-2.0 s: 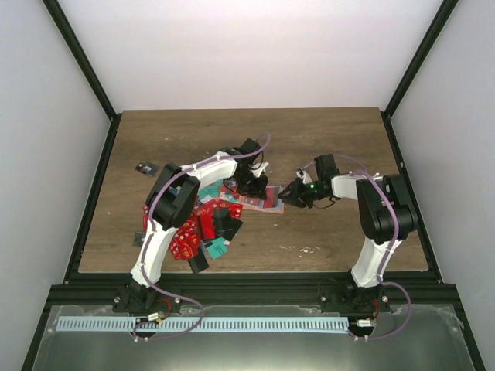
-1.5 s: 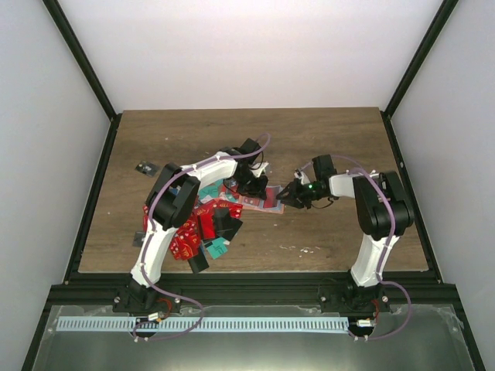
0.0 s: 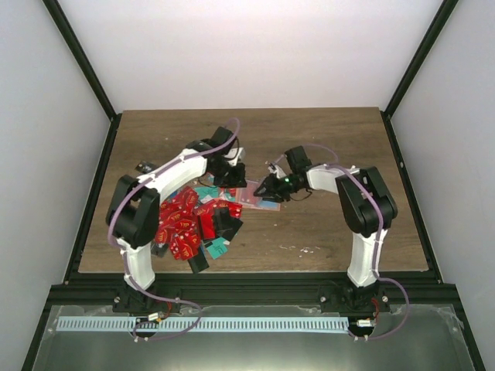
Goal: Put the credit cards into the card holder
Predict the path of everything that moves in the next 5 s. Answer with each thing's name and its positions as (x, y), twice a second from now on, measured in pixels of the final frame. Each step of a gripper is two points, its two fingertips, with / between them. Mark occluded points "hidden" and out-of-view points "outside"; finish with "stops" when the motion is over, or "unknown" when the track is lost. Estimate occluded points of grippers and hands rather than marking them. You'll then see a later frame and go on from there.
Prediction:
pink card holder with clear sleeves: (258, 196) (243, 193) stops
robot's left gripper: (244, 186)/(246, 186) (214, 205)/(219, 204) (210, 203)/(217, 202) (211, 205)/(218, 204) (212, 214)/(214, 214) (212, 216)/(213, 216) (213, 217)/(214, 217) (210, 219)/(210, 219) (213, 221)/(213, 220) (213, 220)/(214, 220) (207, 214)/(211, 214)
robot's right gripper: (254, 195)/(260, 198) (220, 192)/(233, 196) (229, 184)/(239, 187) (241, 208)/(251, 211) (225, 217)/(234, 220) (224, 220)/(232, 223) (220, 220)/(228, 224) (221, 218)/(229, 221) (219, 216)/(227, 219) (220, 221)/(222, 222) (224, 214)/(224, 214)

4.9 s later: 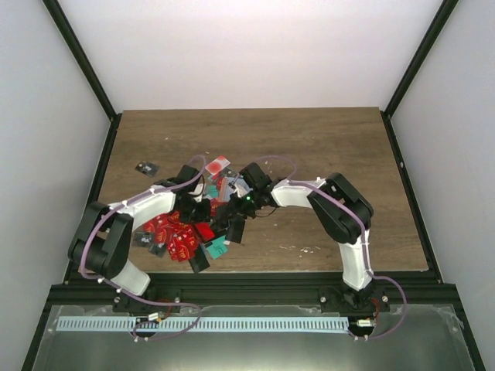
black card: (222, 215) (238, 205) (254, 195) (253, 191) (251, 189) (248, 188) (247, 188) (247, 189) (245, 189) (242, 189) (239, 189)
robot's left gripper: (209, 220)/(211, 220) (210, 197)/(218, 195) (217, 191)/(225, 190) (223, 188)/(226, 187) (224, 189)/(226, 188) stops
robot's right gripper: (222, 219)/(222, 219) (240, 194)/(240, 194) (255, 194)/(256, 194) (253, 191)/(254, 191) (251, 189)/(251, 189) (248, 189)/(248, 189) (248, 192)/(248, 192) (246, 189)/(247, 190) (245, 189)/(245, 190) (243, 191)/(243, 191) (239, 191)/(239, 192)

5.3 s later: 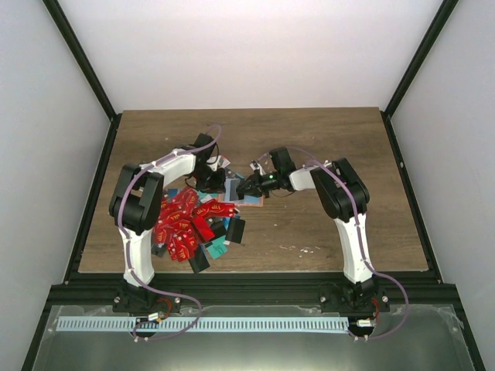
pink card holder with clear sleeves: (241, 192) (240, 193) (239, 193) (239, 193) (239, 193) (238, 192) (238, 192) (237, 192) (237, 192) (236, 192) (230, 187)
black card: (237, 189) (236, 190) (237, 192) (238, 192) (238, 192) (234, 189) (235, 190) (235, 191) (235, 191) (234, 190) (225, 186)
robot's left gripper: (223, 191)/(225, 191) (228, 188)/(231, 187) (229, 190)/(231, 190) (229, 190)/(231, 190) (229, 190)/(231, 190) (228, 189)/(231, 188) (229, 190)/(232, 189) (229, 190)/(231, 189) (229, 190)/(231, 189) (222, 189)/(227, 189) (213, 186)/(218, 186)

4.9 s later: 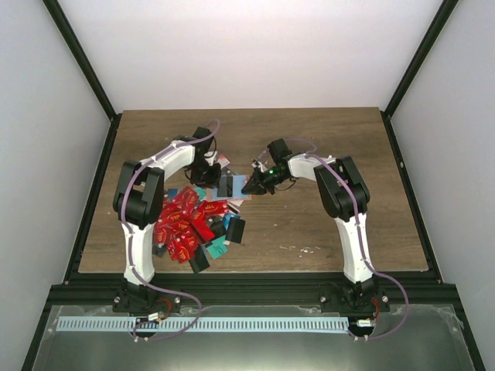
pink card holder with clear sleeves: (230, 187) (229, 188) (229, 188) (229, 188) (229, 188) (234, 190) (249, 193) (261, 194) (264, 194) stops
black card: (225, 186) (226, 186) (224, 186) (222, 186) (219, 186) (224, 187) (240, 190) (251, 192) (253, 193) (256, 195) (257, 196)
robot's left gripper: (214, 187)/(218, 186) (200, 181)/(204, 180) (202, 189)/(205, 188) (203, 189)/(206, 188) (205, 189)/(207, 188) (211, 189)/(214, 189) (230, 190)/(233, 189) (241, 195)/(244, 194) (241, 198)/(246, 197) (236, 196)/(245, 195) (227, 208)/(236, 208)
robot's right gripper: (242, 193)/(242, 193) (237, 187)/(237, 187) (234, 187)/(234, 187) (230, 188)/(230, 188) (228, 187)/(228, 187) (231, 189)/(231, 189) (248, 192)/(248, 192) (260, 194)/(260, 194) (261, 191)/(261, 192) (261, 191)/(263, 192) (257, 202)/(259, 203)

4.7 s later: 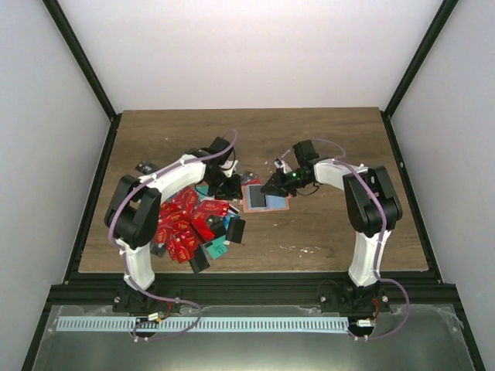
robot's left gripper: (234, 199)/(242, 198) (221, 223)/(232, 222) (223, 232)/(235, 231) (231, 233)/(240, 231) (226, 229)/(237, 228) (229, 228)/(240, 227) (229, 226)/(238, 225) (219, 222)/(230, 220) (188, 224)/(202, 220) (192, 228)/(196, 226) (194, 228)/(194, 228)
robot's right gripper: (261, 191)/(264, 193) (248, 222)/(249, 223) (243, 229)/(244, 229) (242, 228)/(242, 228) (245, 225)/(246, 226) (245, 238)/(245, 238) (240, 238)/(240, 238) (237, 233)/(237, 233) (222, 227)/(226, 228) (211, 226)/(217, 227) (205, 225)/(211, 226)

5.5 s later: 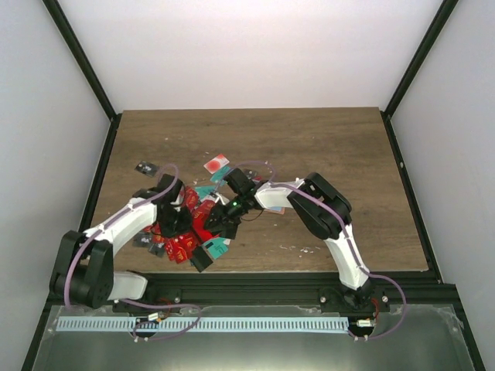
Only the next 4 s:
robot's left gripper: (189, 231)/(190, 230) (195, 235)/(195, 235) (197, 233)/(198, 233) (199, 232)/(199, 232) (199, 230)/(199, 229) (198, 230)/(198, 229) (194, 232)/(196, 231) (192, 227)/(198, 224) (194, 227)/(203, 221)
robot's right gripper: (204, 229)/(210, 231) (204, 230)/(209, 231) (208, 234)/(211, 236) (207, 231)/(210, 233) (203, 228)/(206, 230) (196, 224)/(198, 225) (200, 226)/(203, 227) stops

